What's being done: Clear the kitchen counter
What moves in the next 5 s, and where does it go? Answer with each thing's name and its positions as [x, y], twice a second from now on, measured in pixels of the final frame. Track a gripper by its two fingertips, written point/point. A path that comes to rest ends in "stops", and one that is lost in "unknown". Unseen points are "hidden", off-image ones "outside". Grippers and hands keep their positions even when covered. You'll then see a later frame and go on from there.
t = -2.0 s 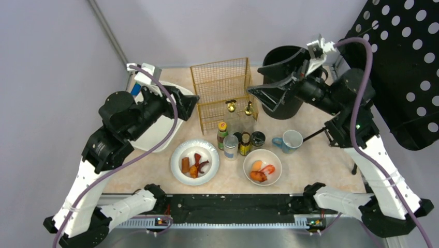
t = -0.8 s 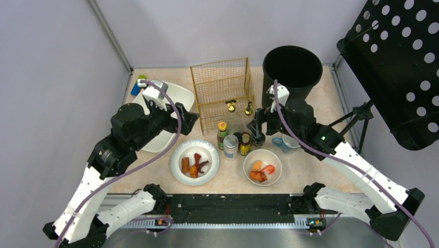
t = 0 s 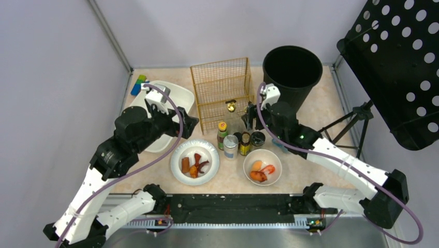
gold-spout glass bottle with brown liquid: [248, 121] [248, 121] [248, 121] [248, 121] [250, 114] [255, 100] [251, 84] [233, 67] [214, 55] [201, 51] [199, 55]
robot's left gripper: [177, 112]/[198, 119] [176, 113]/[197, 119] [176, 113]/[197, 120] [176, 113]/[197, 120] [176, 114]/[197, 120] [176, 114]/[197, 120] [177, 117]/[197, 123] [176, 118]/[197, 124] [177, 121]/[197, 128] [171, 122]/[192, 127] [149, 120]/[172, 121]
robot's right gripper: [242, 116]/[257, 111] [242, 112]/[251, 108] [242, 110]/[250, 107] [242, 112]/[249, 109] [245, 105]/[253, 102] [252, 79]/[261, 76] [244, 59]/[254, 56] [229, 36]/[239, 35] [204, 29]/[213, 28] [194, 25]/[203, 25] [194, 29]/[203, 28]

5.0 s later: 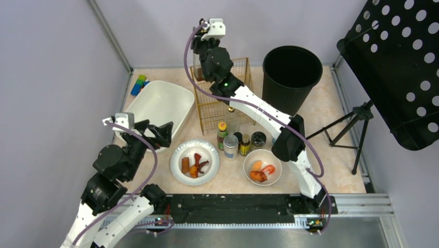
gold-spout glass bottle with brown liquid: [199, 55] [201, 65] [203, 75] [204, 78] stops
robot's right gripper: [194, 29]/[203, 28] [195, 43]/[203, 43] [197, 51]/[205, 51] [198, 55]/[205, 55] [199, 56]/[206, 56] [198, 57]/[206, 57] [195, 55]/[208, 55] [188, 56]/[206, 55] [194, 40]/[216, 39] [231, 67]/[254, 64] [235, 109]/[253, 103]

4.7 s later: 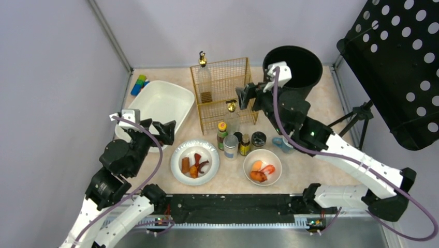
clear gold-spout glass bottle: [233, 121] [233, 121] [233, 121] [233, 121] [233, 121] [233, 120] [235, 106] [228, 76] [226, 65] [226, 62] [226, 60]
robot's right gripper: [237, 88]/[258, 83] [232, 123]/[248, 116] [225, 117]/[241, 110] [223, 111]/[237, 105] [226, 109]/[232, 106] [226, 108]/[232, 105] [229, 92]/[235, 89] [226, 49]/[234, 48] [209, 39]/[217, 37] [226, 22]/[234, 22] [221, 31]/[228, 31]

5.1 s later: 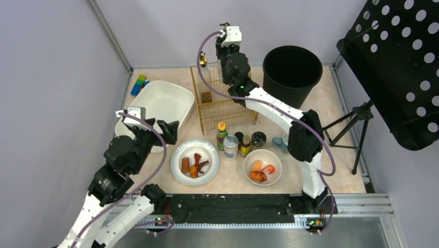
clear gold-spout glass bottle: [226, 60] [226, 67] [226, 74] stops
robot's right gripper: [221, 36]/[228, 35] [223, 53]/[229, 52] [225, 57]/[231, 57] [223, 59]/[229, 59] [216, 62]/[230, 60] [215, 58]/[237, 55] [229, 81]/[250, 75] [218, 116]/[235, 106] [212, 128]/[227, 119] [216, 130]/[225, 125] [218, 128]/[224, 125]

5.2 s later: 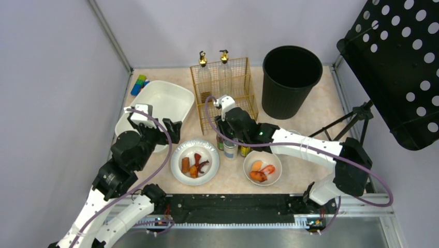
green-label sauce bottle with yellow cap: [222, 136] [225, 126] [226, 101] [222, 96] [218, 91] [214, 86] [211, 84] [210, 85] [211, 96] [209, 100] [208, 101]
robot's right gripper: [218, 129]/[224, 125] [221, 123]/[227, 119] [218, 89]/[225, 85] [213, 75]/[220, 71] [213, 79]/[220, 76] [208, 74]/[215, 71] [204, 68]/[211, 66] [203, 68]/[211, 65] [206, 85]/[213, 83] [204, 89]/[211, 87] [201, 91]/[210, 88]

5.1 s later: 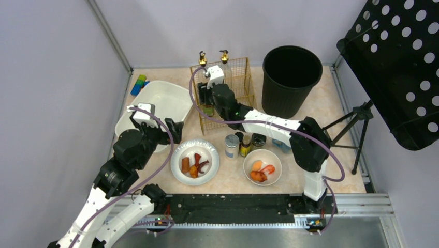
spice jar with silver lid: [232, 146] [232, 146] [232, 146] [232, 146] [232, 146] [231, 146] [227, 139] [226, 113] [227, 86] [226, 84] [224, 89]
robot's right gripper: [198, 91]/[210, 87] [198, 88]/[215, 82] [218, 96]/[236, 89] [228, 126]/[244, 116] [223, 146]/[237, 134] [224, 148]/[235, 138] [224, 144]/[234, 135] [216, 112]/[227, 104] [224, 78]/[237, 72] [221, 79]/[234, 75] [219, 88]/[230, 84]

